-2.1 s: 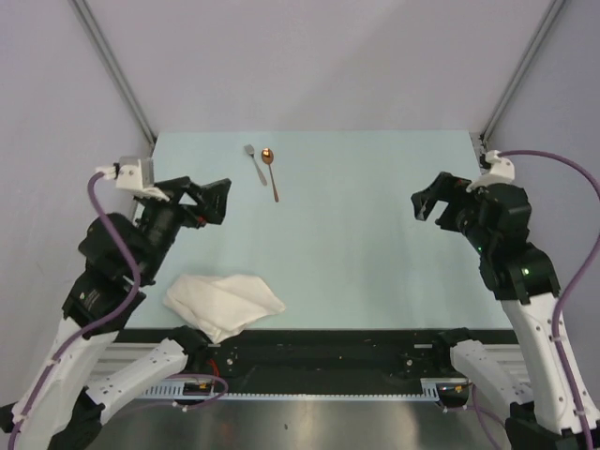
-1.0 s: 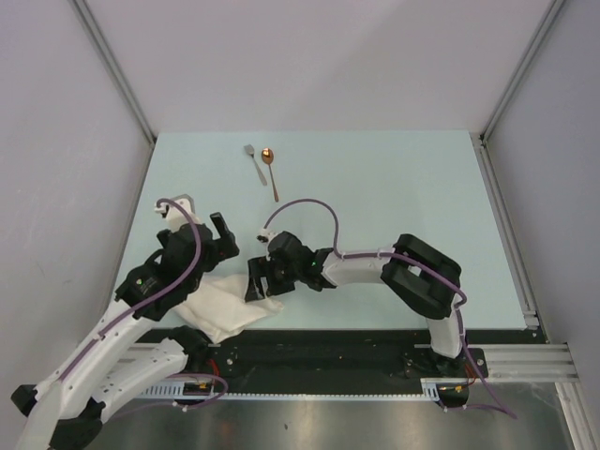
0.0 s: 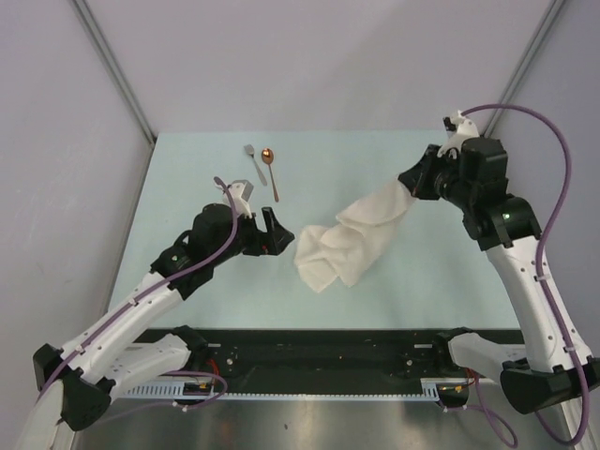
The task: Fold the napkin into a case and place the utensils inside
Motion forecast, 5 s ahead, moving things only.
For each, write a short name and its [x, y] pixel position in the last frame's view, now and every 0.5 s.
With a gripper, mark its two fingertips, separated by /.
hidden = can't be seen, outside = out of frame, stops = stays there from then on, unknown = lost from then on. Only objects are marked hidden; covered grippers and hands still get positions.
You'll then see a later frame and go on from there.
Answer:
white cloth napkin: [352, 239] [370, 241] [355, 240] [354, 242] [347, 254] [348, 266] [361, 261] [366, 251] stops
robot's left gripper: [265, 233]/[292, 235] [275, 234]/[298, 240] [296, 257]/[317, 274] [301, 221]/[320, 231] [312, 222]/[312, 222] [305, 209]/[305, 209] [340, 151]/[351, 156] [315, 176]/[334, 182] [318, 201]/[335, 207] [318, 208]/[333, 213] [326, 211]/[327, 211]
robot's right gripper: [401, 177]/[401, 177] [326, 201]/[326, 201] [344, 177]/[344, 177] [354, 177]/[354, 177] [402, 177]/[402, 177] [440, 217]/[440, 217] [434, 179]/[440, 183] [417, 191]/[441, 204] [414, 201]/[430, 214] [414, 201]/[425, 211] [417, 200]/[419, 202]

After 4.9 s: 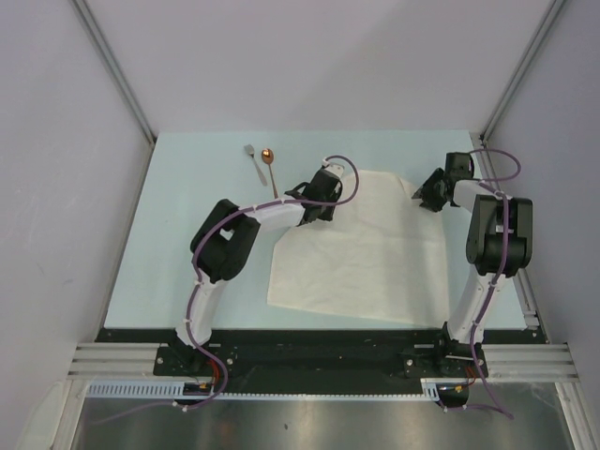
white cloth napkin: [366, 251] [364, 241] [362, 230] [360, 217] [359, 212] [362, 218] [371, 237] [373, 250] stops
robot's left gripper: [323, 210]/[331, 213] [326, 207]/[326, 207] [328, 156]/[328, 156] [314, 150]/[334, 151] [302, 190]/[319, 190] [319, 240]/[335, 241] [366, 282]/[381, 286] [357, 263]/[377, 271] [338, 211]/[348, 218] [330, 211]/[336, 216] [325, 209]/[332, 217]
robot's right gripper: [414, 197]/[421, 204] [423, 193]/[423, 193] [427, 177]/[427, 177] [439, 151]/[442, 162] [406, 171]/[422, 186] [394, 237]/[407, 245] [412, 229]/[425, 239] [406, 252]/[419, 261] [403, 257]/[415, 266] [397, 258]/[410, 266] [397, 258]/[409, 266]

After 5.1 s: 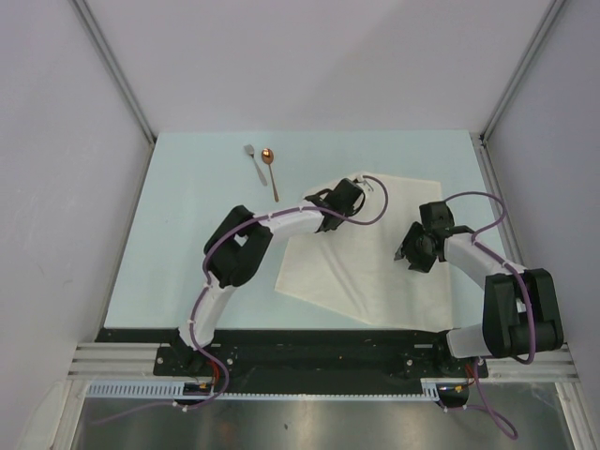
white cloth napkin: [373, 251] [373, 251] [371, 249] [369, 245] [368, 244] [368, 244] [368, 244] [371, 241] [377, 235] stops
robot's left gripper: [325, 209]/[332, 217] [325, 210]/[325, 210] [323, 176]/[323, 176] [286, 129]/[309, 136] [286, 194]/[309, 195] [302, 242]/[322, 244] [300, 240]/[320, 243] [295, 237]/[316, 241] [294, 239]/[316, 242] [292, 245]/[317, 247] [289, 264]/[313, 266]
robot's right gripper: [396, 258]/[409, 266] [398, 260]/[411, 269] [402, 261]/[412, 270] [410, 254]/[421, 262] [429, 206]/[449, 220] [436, 179]/[454, 189] [429, 183]/[442, 187] [441, 180]/[441, 180] [442, 168]/[444, 169] [436, 175]/[458, 188] [459, 264]/[477, 286]

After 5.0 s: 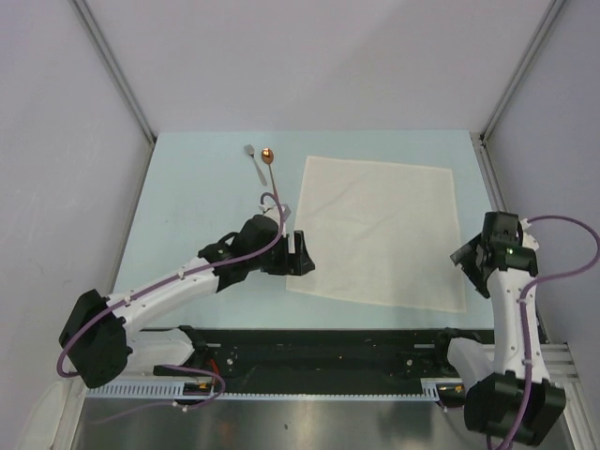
robot's left gripper: [289, 265]/[313, 266] [294, 262]/[317, 264] [290, 253]/[315, 254] [285, 250]/[310, 252] [278, 277]/[304, 275] [274, 283]/[297, 280] [282, 283]/[300, 280] [287, 282]/[294, 281] [292, 282]/[292, 282] [290, 283]/[290, 283] [295, 243]/[295, 243]
robot's right gripper: [459, 264]/[477, 286] [466, 296]/[475, 318] [453, 296]/[467, 319] [453, 302]/[462, 320] [455, 308]/[455, 308] [453, 299]/[453, 299] [454, 295]/[454, 295] [461, 295]/[461, 295] [458, 293]/[458, 293] [464, 284]/[464, 284] [475, 247]/[475, 247]

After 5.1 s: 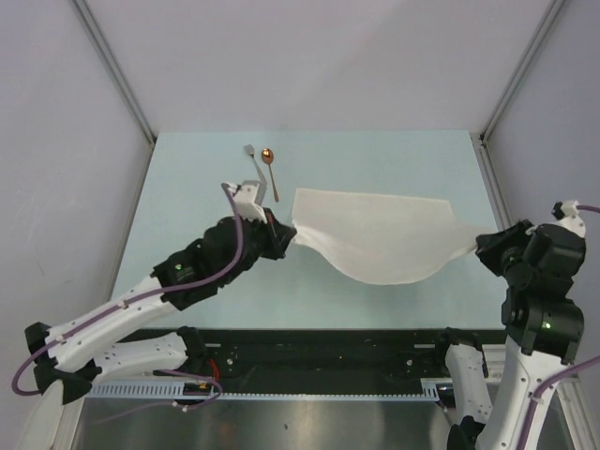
white cloth napkin: [380, 233] [370, 231] [368, 227] [371, 227] [368, 226] [364, 235] [364, 239] [364, 240] [367, 232] [371, 224] [368, 233]
robot's left gripper: [295, 229]/[295, 229] [260, 165]/[260, 165] [287, 126]/[287, 126] [319, 144]/[319, 144] [312, 158]/[312, 158] [287, 208]/[287, 208] [289, 229]/[289, 229] [288, 226]/[288, 226] [300, 165]/[300, 165] [308, 138]/[308, 138] [305, 164]/[305, 164]
robot's right gripper: [481, 237]/[481, 237] [531, 207]/[531, 207] [488, 150]/[488, 150] [455, 167]/[455, 167] [451, 196]/[451, 196] [440, 257]/[440, 257] [443, 275]/[443, 275] [444, 266]/[444, 266] [458, 195]/[458, 195] [474, 187]/[474, 187] [460, 235]/[460, 235]

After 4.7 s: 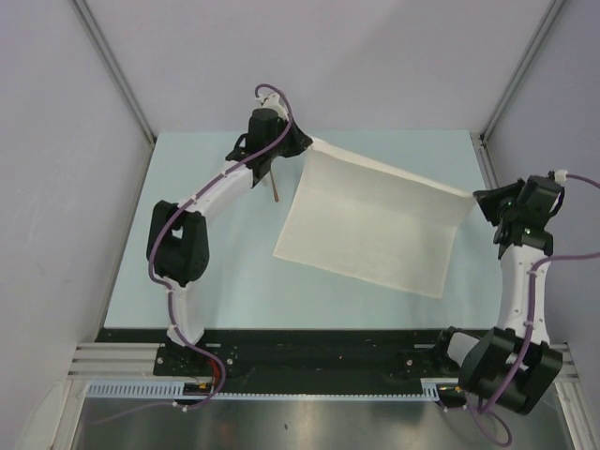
white cloth napkin: [372, 221] [367, 238] [367, 242] [367, 242] [365, 243] [362, 244] stops
robot's left gripper: [310, 140]/[310, 140] [300, 181]/[300, 181] [289, 217]/[289, 217] [287, 225]/[287, 225] [282, 234]/[282, 234] [277, 240]/[277, 240] [276, 242]/[276, 242] [276, 242]/[276, 242] [275, 239]/[275, 239] [272, 243]/[272, 243] [270, 245]/[270, 245]
robot's right gripper: [478, 194]/[478, 194] [457, 244]/[457, 244] [442, 286]/[442, 286] [441, 285]/[441, 285] [442, 287]/[442, 288] [445, 289]/[445, 289] [440, 281]/[446, 292] [435, 281]/[440, 290] [441, 276]/[441, 276] [438, 281]/[438, 281] [438, 283]/[438, 283]

